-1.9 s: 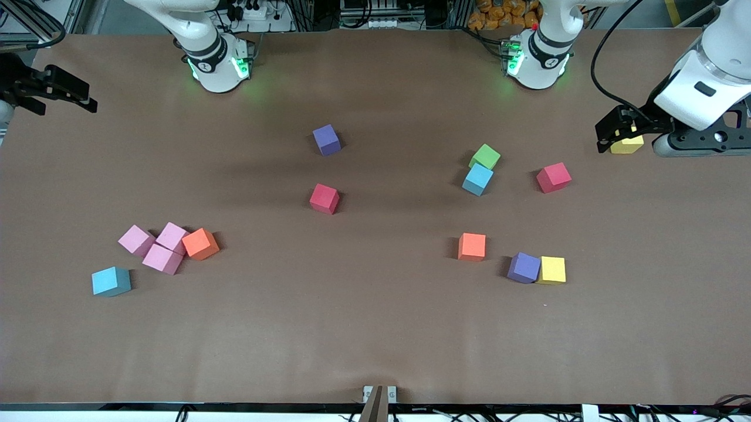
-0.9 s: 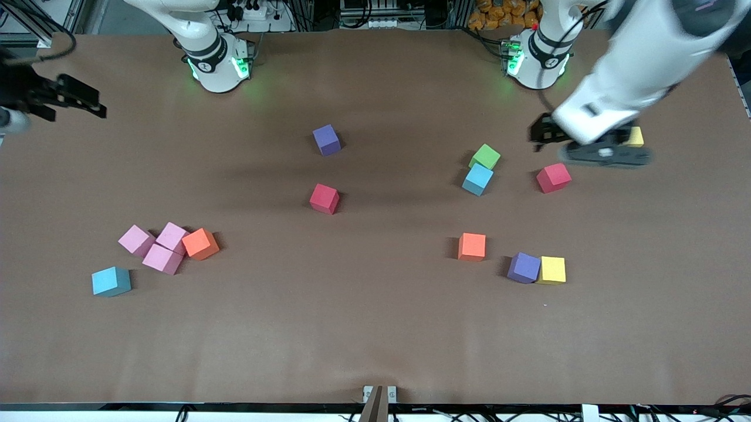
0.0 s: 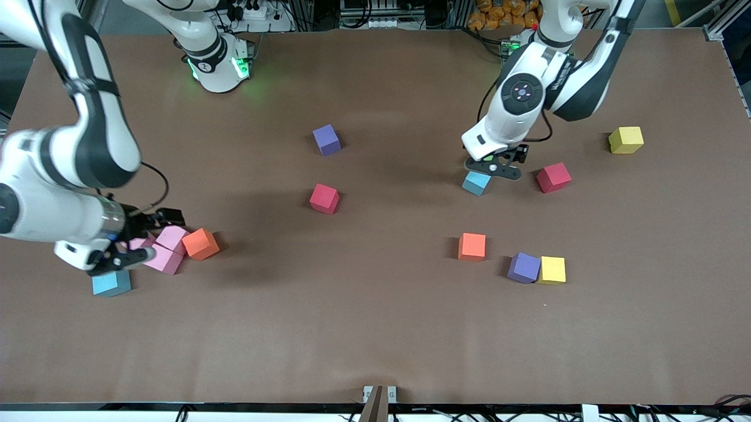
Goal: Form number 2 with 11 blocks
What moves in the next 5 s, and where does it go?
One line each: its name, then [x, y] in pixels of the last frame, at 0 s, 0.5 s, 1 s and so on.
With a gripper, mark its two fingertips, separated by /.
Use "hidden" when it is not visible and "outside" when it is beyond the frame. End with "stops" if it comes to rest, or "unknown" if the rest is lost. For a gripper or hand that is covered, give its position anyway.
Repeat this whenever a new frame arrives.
light blue block: [478, 179] [478, 179] [478, 179] [478, 179] hidden hidden hidden [431, 160] [405, 131] hidden hidden
red block: [325, 199] [325, 199] [325, 199] [325, 199] [325, 199] [325, 199] [325, 199] [325, 201] [320, 208] [311, 210] [301, 212]
robot's left gripper: [474, 154]/[507, 162] [464, 163]/[494, 173] [462, 165]/[491, 175] [462, 170]/[490, 181] [464, 173]/[492, 184] [467, 176]/[488, 184] [465, 178]/[482, 183] [423, 155]/[440, 157] [391, 125]/[408, 124] [376, 111]/[392, 109] [375, 108]/[391, 106]
robot's right gripper: [148, 233]/[182, 222] [181, 244]/[210, 230] [224, 233]/[253, 226] [279, 214]/[308, 219] [306, 206]/[334, 213] [308, 202]/[334, 211] [313, 198]/[339, 207] [318, 199]/[335, 205] [311, 207]/[329, 211] [286, 216]/[306, 219] [287, 215]/[306, 218]

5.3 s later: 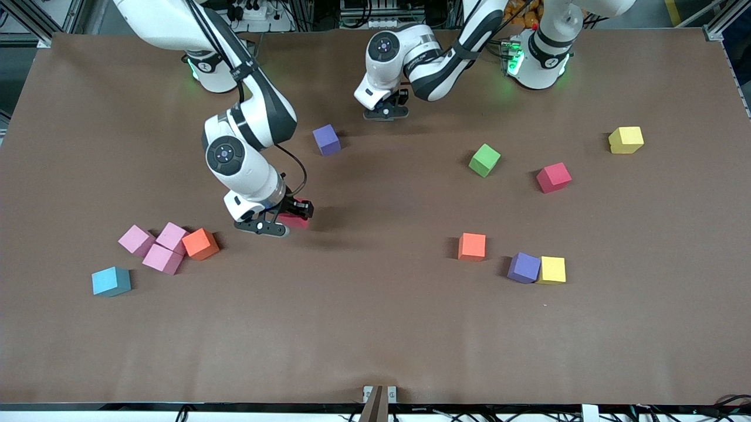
red block: [295, 213] [304, 193] hidden hidden hidden hidden hidden [352, 114] [357, 116] stops
robot's left gripper: [376, 108]/[392, 107] [376, 114]/[392, 113] [373, 117]/[397, 116] [374, 116]/[403, 113] [405, 133]/[438, 129] [451, 159]/[485, 158] [465, 154]/[495, 163] [474, 149]/[501, 163] [473, 147]/[499, 162] [471, 149]/[496, 163] [469, 152]/[492, 165]
robot's right gripper: [286, 214]/[306, 217] [293, 196]/[314, 198] [303, 167]/[325, 165] [295, 160]/[317, 152] [291, 150]/[311, 138] [313, 140]/[326, 123] [343, 125]/[348, 107] [353, 122]/[355, 104] [358, 125]/[360, 108] stops

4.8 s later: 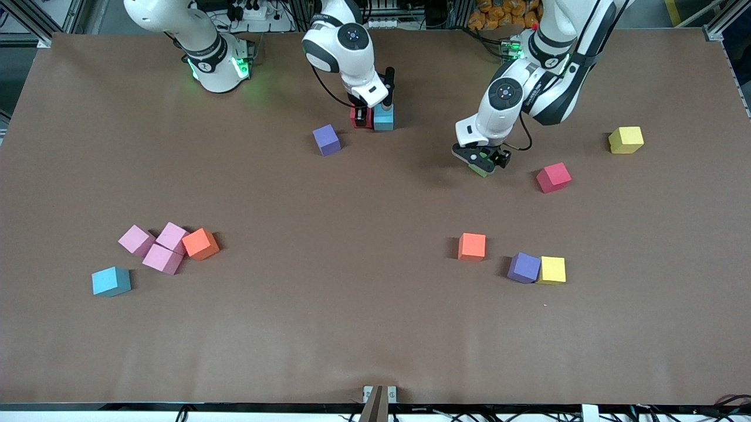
green block: [485, 159] [480, 160] [455, 145] [441, 137] [426, 128] [413, 120] [410, 120] stops
robot's left gripper: [468, 151]/[493, 165] [472, 156]/[488, 165] [446, 144]/[463, 145] [436, 140]/[450, 133] [424, 135]/[432, 121] [413, 127]/[416, 111] [411, 127]/[411, 111] [407, 129]/[406, 113] stops
robot's right gripper: [363, 124]/[364, 108] [363, 127]/[365, 111] [363, 128]/[366, 107] [363, 128]/[366, 104] [356, 128]/[360, 102] [325, 153]/[338, 127] [302, 156]/[325, 137] [314, 145]/[339, 130] [316, 142]/[341, 129] [315, 146]/[339, 133] [320, 146]/[335, 138]

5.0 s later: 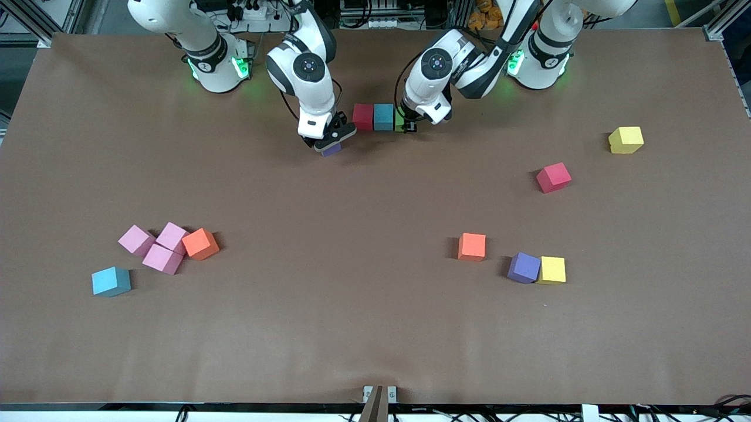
purple block: [329, 142] [330, 147] [332, 160] [337, 162] [348, 161] [363, 159] [379, 154] [393, 146] [400, 139] stops
robot's left gripper: [404, 128]/[403, 113] [404, 129]/[403, 113] [403, 132]/[403, 106] [405, 131]/[406, 105] [405, 134]/[406, 107] [413, 137]/[417, 109] [429, 152]/[441, 125] [458, 191]/[481, 168] [472, 221]/[505, 209] [477, 237]/[512, 233] [476, 244]/[511, 242]
robot's right gripper: [319, 146]/[335, 138] [321, 150]/[336, 142] [321, 165]/[337, 157] [327, 165]/[344, 158] [336, 165]/[354, 161] [352, 161]/[370, 158] [371, 154]/[389, 153] [387, 144]/[404, 144] [393, 138]/[410, 138] stops

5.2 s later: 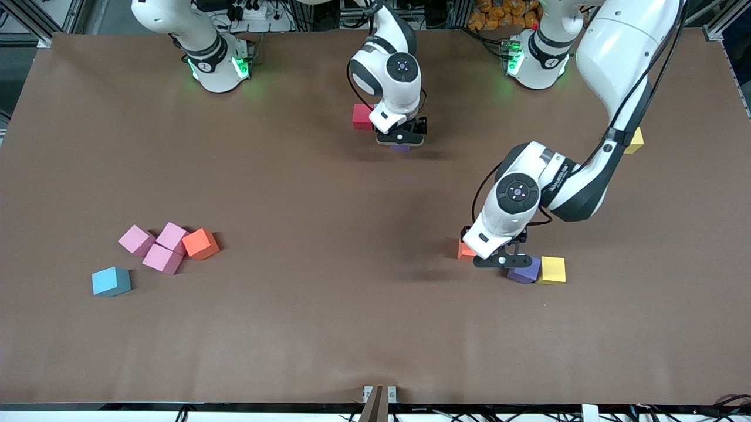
orange block: [472, 247] [472, 247] [472, 247] hidden hidden hidden hidden [408, 203] [406, 192] [403, 182] [400, 173]
orange block: [201, 244] [201, 244] [201, 244] [201, 244] [201, 244] [201, 244] [201, 244] [202, 245] [207, 246] [218, 247] [248, 242]
robot's left gripper: [472, 243]/[507, 242] [463, 243]/[497, 244] [459, 246]/[491, 247] [457, 249]/[489, 250] [461, 250]/[481, 251] [441, 241]/[461, 241] [405, 214]/[424, 212] [396, 200]/[415, 198] [396, 189]/[414, 188] [393, 180]/[411, 178] [391, 170]/[409, 169]
robot's right gripper: [387, 135]/[415, 136] [386, 144]/[415, 146] [337, 196]/[369, 193] [269, 235]/[303, 229] [205, 257]/[239, 247] [179, 260]/[211, 247] [182, 256]/[211, 241] [185, 253]/[213, 238] [192, 252]/[210, 241] [205, 254]/[222, 244] [238, 247]/[255, 239]

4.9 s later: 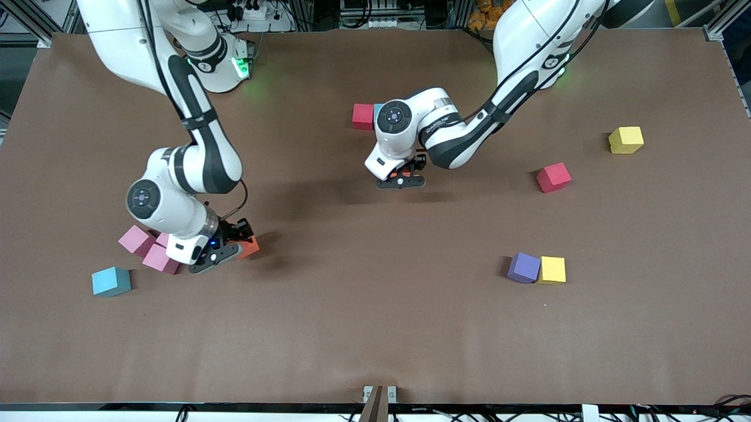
orange block: [400, 175] [399, 166] [399, 161] [399, 158] stops
orange block: [243, 244] [263, 237] [274, 228] [274, 225] [271, 225] [269, 226] [269, 226] [269, 226] [277, 222] [306, 208] hidden
robot's left gripper: [392, 172]/[409, 171] [390, 166]/[408, 165] [391, 163]/[409, 162] [391, 160]/[409, 159] [391, 159]/[408, 159] [390, 156]/[407, 156] [390, 155]/[408, 155] [385, 155]/[414, 154] [382, 162]/[413, 161] [406, 192]/[440, 186] [468, 231]/[503, 223]
robot's right gripper: [231, 249]/[248, 241] [253, 241]/[271, 234] [268, 231]/[286, 222] [263, 229]/[281, 221] [261, 230]/[278, 222] [258, 230]/[276, 222] [258, 229]/[276, 222] [258, 229]/[276, 222] [262, 228]/[280, 220] [300, 212]/[314, 199] [327, 198]/[332, 181]

